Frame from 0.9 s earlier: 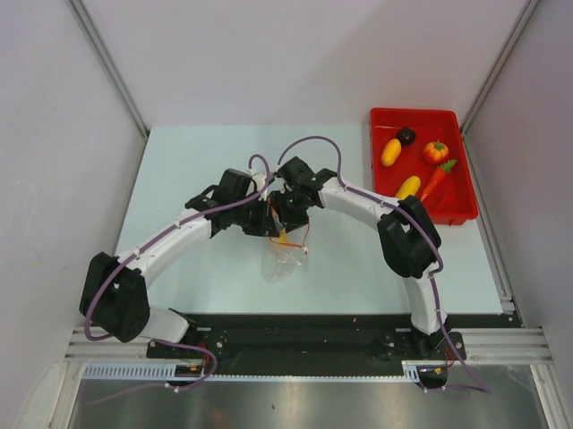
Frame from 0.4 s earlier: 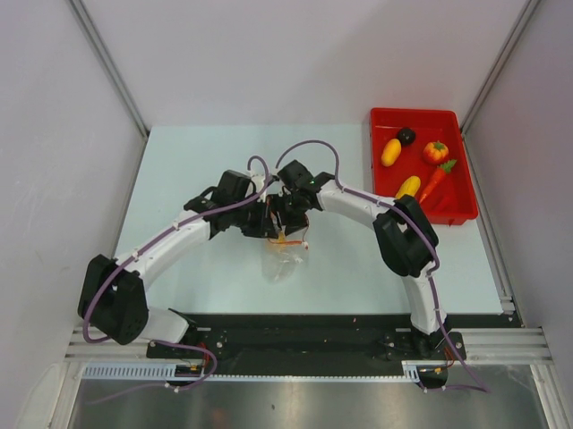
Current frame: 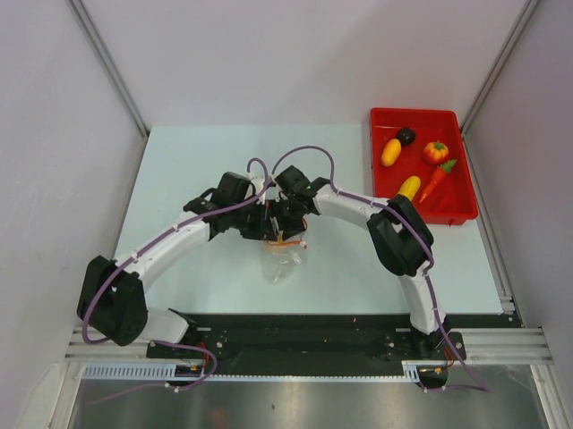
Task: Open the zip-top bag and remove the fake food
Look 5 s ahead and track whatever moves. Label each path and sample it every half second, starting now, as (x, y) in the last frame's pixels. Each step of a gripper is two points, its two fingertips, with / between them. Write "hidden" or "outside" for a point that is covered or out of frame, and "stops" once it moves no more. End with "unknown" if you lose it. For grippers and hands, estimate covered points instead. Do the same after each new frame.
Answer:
clear zip-top bag with orange seal: (284, 248) (282, 248) (292, 235) (293, 246) stops
yellow toy bell pepper: (280, 239) (278, 241) (281, 225) (285, 238) (288, 243) (287, 246) (285, 251) (285, 251) (286, 253) (284, 256) (283, 251)
robot's left gripper: (276, 238)/(276, 238) (270, 238)/(270, 238) (268, 237)/(268, 237) (273, 245)/(273, 245) stops
robot's right gripper: (267, 242)/(282, 239) (271, 241)/(281, 239) (281, 223)/(292, 223) (282, 237)/(293, 236) (280, 244)/(299, 240) (280, 241)/(295, 238) (283, 244)/(287, 243) (286, 234)/(286, 234) (282, 243)/(290, 242) (277, 255)/(292, 251) (285, 248)/(289, 246)

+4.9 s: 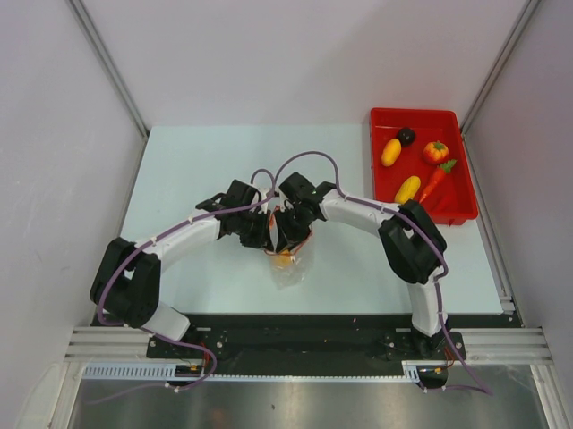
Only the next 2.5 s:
clear zip-top bag with orange seal: (289, 253) (308, 243) (309, 237) (295, 224) (289, 205) (280, 160)
yellow toy bell pepper: (282, 258) (287, 225) (279, 203) (274, 183) (338, 163) (406, 182)
robot's left gripper: (272, 249)/(272, 249) (273, 247)/(273, 247) (274, 244)/(274, 244) (277, 226)/(277, 226) (273, 211)/(273, 211) (271, 161)/(271, 161)
robot's right gripper: (283, 251)/(286, 250) (287, 219)/(293, 218) (282, 196)/(287, 198) (277, 173)/(280, 177) (339, 154)/(343, 159) (413, 174)/(419, 179)

